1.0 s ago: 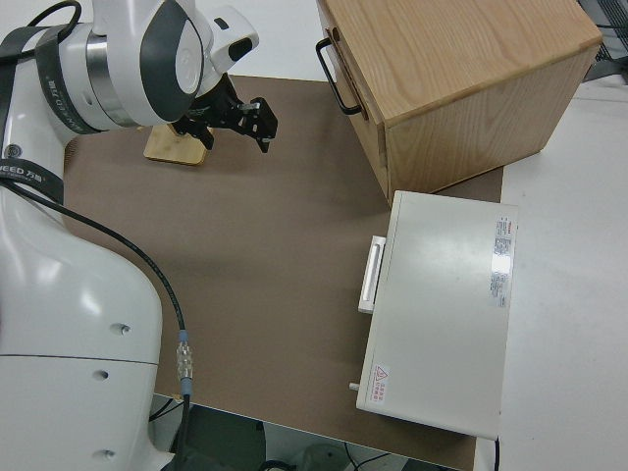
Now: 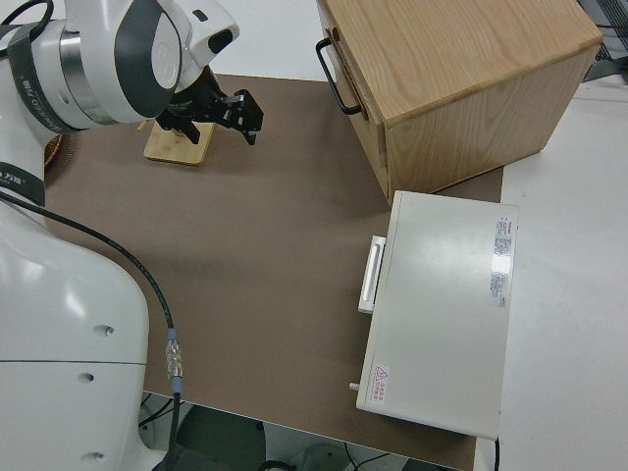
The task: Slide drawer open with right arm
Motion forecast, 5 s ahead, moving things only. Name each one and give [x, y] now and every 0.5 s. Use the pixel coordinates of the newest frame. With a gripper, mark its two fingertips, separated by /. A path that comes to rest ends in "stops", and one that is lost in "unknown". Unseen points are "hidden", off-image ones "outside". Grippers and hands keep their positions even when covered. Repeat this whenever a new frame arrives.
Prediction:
wooden drawer with black handle: [416, 62] [416, 62] [416, 62] [416, 62] [416, 62] [416, 62] [416, 62] [416, 62] [415, 62] [410, 64] [392, 72]
robot's right gripper: [253, 141]/[201, 140] [265, 139]/[214, 140] [260, 122]/[216, 138] [260, 95]/[236, 129] [276, 60]/[268, 103] [289, 57]/[290, 96] [304, 58]/[308, 93] [331, 60]/[337, 92] [339, 66]/[343, 81] [340, 72]/[342, 78] [318, 81]/[320, 86]

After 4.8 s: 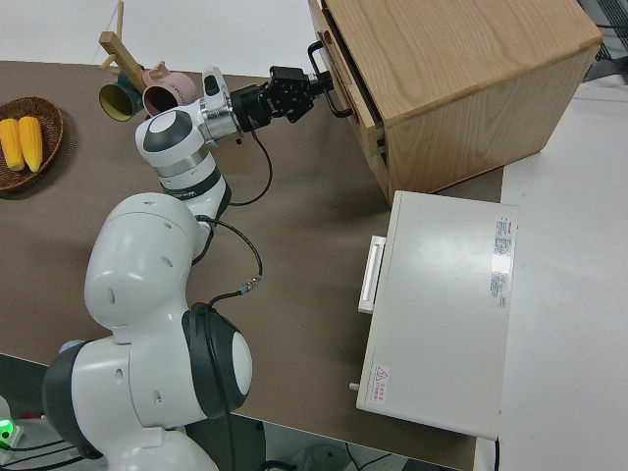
wooden drawer with black handle: [407, 66] [370, 81] [334, 96] [299, 110] [289, 114] stops
robot's right gripper: [333, 75]/[335, 81] [289, 92]/[291, 98] [253, 107]/[256, 113] [216, 124]/[219, 130] [207, 128]/[211, 133] [203, 123]/[212, 137] [186, 118]/[204, 145] [161, 126]/[178, 153] [153, 146]/[149, 169] [161, 147]/[135, 160] [199, 137]/[158, 134]

